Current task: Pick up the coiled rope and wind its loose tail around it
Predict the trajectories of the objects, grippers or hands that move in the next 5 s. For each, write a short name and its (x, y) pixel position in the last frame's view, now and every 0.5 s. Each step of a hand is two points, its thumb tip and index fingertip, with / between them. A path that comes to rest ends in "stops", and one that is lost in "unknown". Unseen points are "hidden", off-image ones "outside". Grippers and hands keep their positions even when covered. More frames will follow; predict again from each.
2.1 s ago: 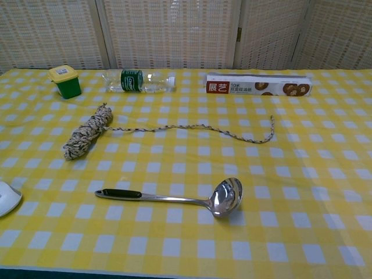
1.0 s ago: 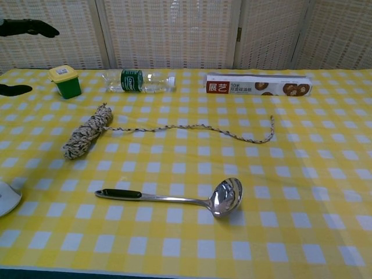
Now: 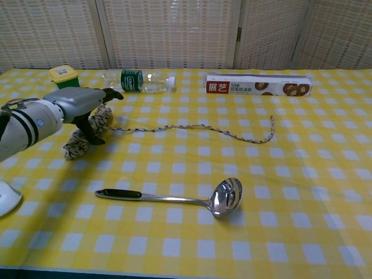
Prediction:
coiled speckled rope: (96, 130) (93, 126) (93, 127) (94, 127) (98, 123) (105, 120) (105, 122) (105, 124) (105, 125) (104, 126) (103, 128)
left robot hand: (104, 142)/(123, 98) (71, 142)/(88, 101) (75, 141)/(83, 118) (79, 138)/(84, 120) (84, 133)/(87, 116) (92, 129)/(95, 112) (92, 131)/(95, 114) (93, 133)/(96, 116) (93, 134)/(95, 117) (92, 136)/(95, 119) (91, 138)/(94, 121)
right robot hand: outside outside outside outside outside (359, 98)/(353, 79) (297, 118)/(284, 101) (270, 131)/(261, 119) (261, 139)/(254, 130) (257, 143)/(252, 136) (256, 142)/(254, 137)

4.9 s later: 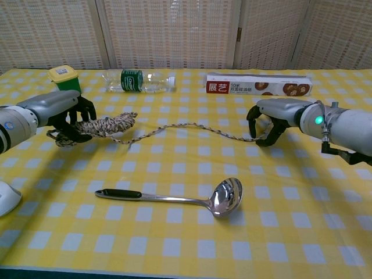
coiled speckled rope: (103, 128) (102, 129) (105, 122) (121, 97) (155, 92) (176, 107) (168, 104) (140, 72) (119, 43) (137, 39) (161, 59)
left robot hand: (91, 137)/(94, 120) (90, 139)/(93, 122) (93, 132)/(95, 115) (111, 108)/(112, 90) (144, 104)/(147, 83) (168, 120)/(171, 99) (165, 115)/(163, 97) (141, 82)/(132, 68) (122, 45)/(110, 34) (138, 43)/(127, 23) (155, 74)/(154, 46)
right robot hand: (256, 142)/(254, 137) (256, 141)/(255, 138) (256, 133)/(255, 131) (253, 110)/(251, 107) (228, 74)/(226, 71) (189, 31)/(187, 28) (178, 4)/(174, 4) (202, 16)/(192, 14) (239, 53)/(229, 50) (220, 58)/(214, 58) (196, 33)/(192, 33)

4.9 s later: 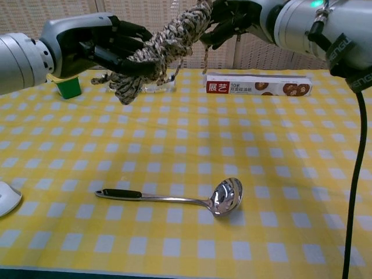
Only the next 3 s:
coiled speckled rope: (160, 53) (164, 83) (148, 92) (136, 73) (125, 48) (117, 39) (100, 38)
left robot hand: (155, 67)/(152, 38) (156, 99)/(160, 74) (144, 105)/(143, 85) (136, 84)/(130, 64) (125, 55)/(115, 36) (117, 44)/(108, 23) (100, 46)/(92, 22)
right robot hand: (201, 38)/(198, 35) (174, 15)/(172, 23) (161, 24)/(159, 34) (176, 41)/(172, 48) (199, 53)/(194, 59) (211, 62)/(203, 21) (313, 77)/(297, 21)

